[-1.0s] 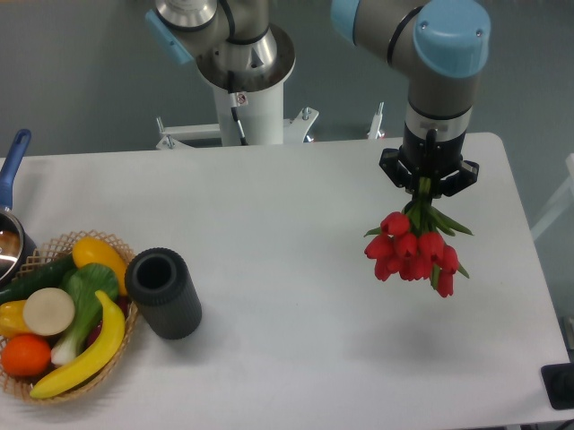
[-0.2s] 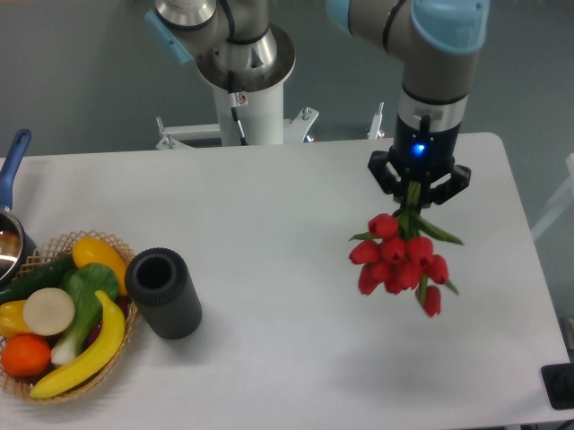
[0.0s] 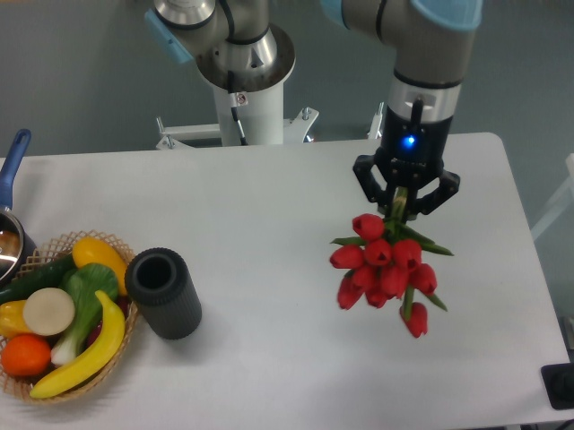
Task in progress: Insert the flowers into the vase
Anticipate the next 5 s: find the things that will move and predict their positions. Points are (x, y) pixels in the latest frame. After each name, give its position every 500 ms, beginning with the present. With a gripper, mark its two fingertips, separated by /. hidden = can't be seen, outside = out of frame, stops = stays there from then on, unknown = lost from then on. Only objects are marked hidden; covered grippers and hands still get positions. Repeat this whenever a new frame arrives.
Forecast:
bouquet of red tulips: (386, 263) (327, 246) (264, 203) (203, 153) (150, 150) (134, 193) (132, 216) (129, 237) (136, 242) (149, 263) (147, 266)
gripper: (393, 231)/(393, 231) (334, 234)/(334, 234) (259, 210)/(259, 210) (213, 179)/(213, 179) (151, 181)/(151, 181) (143, 219)/(143, 219) (146, 238)/(146, 238) (138, 254)/(138, 254) (144, 257)/(143, 255) (181, 282)/(152, 230) (208, 285)/(176, 237)

